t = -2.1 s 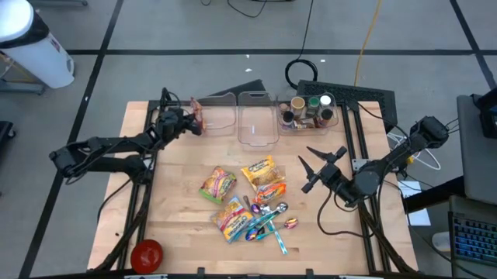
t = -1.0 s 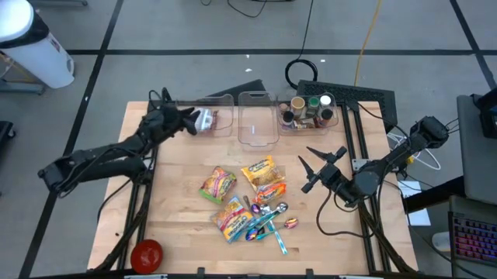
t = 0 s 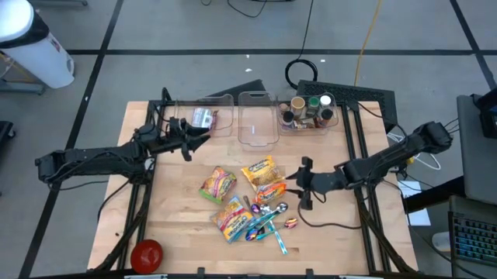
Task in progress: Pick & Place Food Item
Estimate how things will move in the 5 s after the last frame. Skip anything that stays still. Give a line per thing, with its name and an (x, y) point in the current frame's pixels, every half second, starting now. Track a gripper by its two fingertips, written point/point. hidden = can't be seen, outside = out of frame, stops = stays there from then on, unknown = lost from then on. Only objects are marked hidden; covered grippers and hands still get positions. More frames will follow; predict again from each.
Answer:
orange snack packet: (269, 192) (270, 192) (270, 185) (266, 165) (265, 163) (260, 161) (259, 161) (257, 159) (237, 132) (216, 105) (216, 108)
robot's left gripper: (209, 129)/(211, 136) (209, 128)/(211, 135) (209, 127)/(210, 133) (226, 135)/(227, 149) (251, 146)/(253, 162) (260, 142)/(264, 160) (261, 144)/(265, 161) (263, 149)/(264, 155) (252, 140)/(252, 140) (213, 100)/(213, 100) (213, 99)/(213, 99)
robot's right gripper: (285, 189)/(286, 179) (280, 187)/(280, 179) (281, 175)/(281, 175) (275, 157)/(275, 157) (273, 153)/(273, 153) (266, 153)/(266, 153) (264, 152)/(264, 152) (264, 155)/(264, 155) (269, 144)/(270, 141) (271, 145)/(274, 138) (272, 144)/(275, 138)

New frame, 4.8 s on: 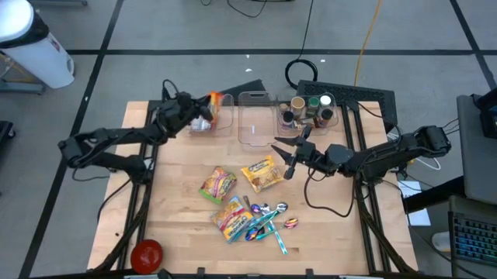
orange snack packet: (215, 106) (218, 111) (220, 112) (222, 113) stops
yellow snack packet: (262, 174) (262, 174) (262, 174) (262, 174) (262, 174) (262, 174) (262, 174) (262, 174) (262, 174) (267, 175) (274, 181)
robot's left gripper: (211, 96)/(211, 96) (216, 101)/(216, 101) (219, 104)/(220, 104) (218, 103)/(220, 104) (224, 100)/(229, 106) (228, 115)/(231, 126) (229, 119)/(233, 130) stops
robot's right gripper: (272, 144)/(275, 138) (272, 144)/(275, 138) (272, 144)/(275, 138) (272, 144)/(275, 138) (271, 146)/(274, 139) (277, 163)/(280, 156) (282, 176)/(287, 168) (276, 180)/(280, 173) (277, 179)/(278, 176) stops

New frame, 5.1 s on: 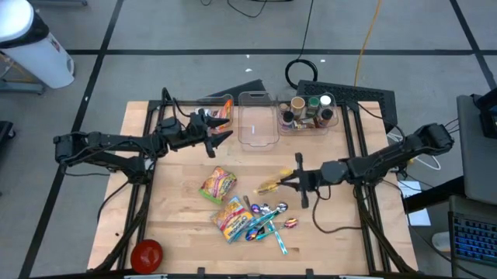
yellow snack packet: (273, 182) (254, 180) (284, 177) (300, 192) (306, 191) (296, 168) (278, 161) (259, 154) (265, 151) (268, 149) (261, 144)
robot's left gripper: (229, 120)/(233, 131) (229, 120)/(233, 130) (230, 120)/(233, 131) (229, 120)/(233, 130) (229, 119)/(233, 130) (229, 119)/(233, 130) (231, 125)/(234, 137) (236, 139)/(237, 153) (254, 143)/(256, 160) (258, 144)/(260, 160) (258, 149)/(259, 155)
robot's right gripper: (276, 181)/(276, 181) (261, 190)/(261, 190) (290, 184)/(290, 184) (301, 203)/(301, 203) (338, 184)/(338, 184) (301, 158)/(301, 158) (269, 154)/(269, 154) (269, 143)/(269, 143) (274, 139)/(274, 139) stops

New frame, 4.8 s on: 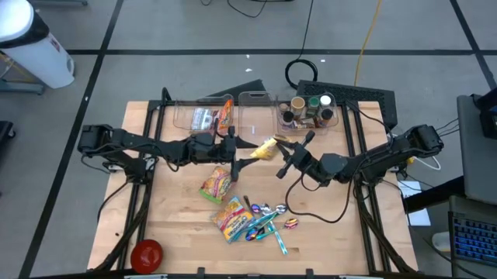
yellow snack packet: (268, 149) (251, 137) (234, 126) (217, 114) (198, 101) (183, 101) (181, 105) (182, 110) stops
robot's left gripper: (258, 146)/(259, 158) (258, 151)/(258, 152) (240, 136)/(240, 136) (207, 101)/(207, 102) (190, 96)/(190, 96) (177, 99)/(177, 99) (178, 105)/(179, 105) (181, 108)/(187, 110) (176, 105)/(189, 109) (210, 131)/(212, 143) (217, 170)/(215, 184)
robot's right gripper: (274, 139)/(274, 139) (269, 146)/(269, 146) (267, 157)/(267, 156) (268, 160)/(271, 151) stops

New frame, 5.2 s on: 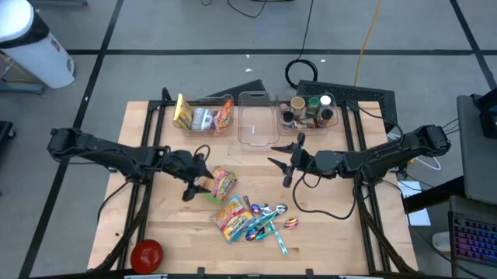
green and pink snack packet: (218, 184) (218, 184) (219, 184) (219, 184) (224, 183) (220, 160) (202, 127) (196, 106) (199, 105) (203, 107) (205, 110)
robot's left gripper: (214, 178)/(212, 192) (206, 181)/(202, 195) (206, 179)/(203, 193) (208, 184)/(206, 192) (210, 188)/(210, 188) (215, 154)/(215, 154) (198, 114)/(198, 114) (194, 91)/(194, 91) (200, 100)/(200, 101) (199, 90)/(199, 90) (200, 102)/(200, 102)

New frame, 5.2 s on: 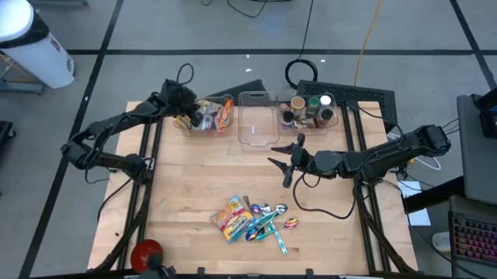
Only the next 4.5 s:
robot's left gripper: (199, 107)/(200, 107) (199, 122)/(199, 122) (190, 119)/(195, 123) (190, 119)/(198, 126) (194, 115)/(201, 122) (216, 152)/(215, 164) (223, 193)/(218, 206) (230, 206)/(224, 219) (230, 201)/(226, 215) (230, 208)/(223, 221)
robot's right gripper: (268, 157)/(271, 149) (268, 157)/(271, 149) (268, 157)/(271, 149) (268, 157)/(271, 149) (268, 157)/(271, 149) (268, 157)/(271, 149) (268, 157)/(271, 149) (268, 160)/(270, 151) (265, 167)/(266, 159) (265, 167)/(266, 159)

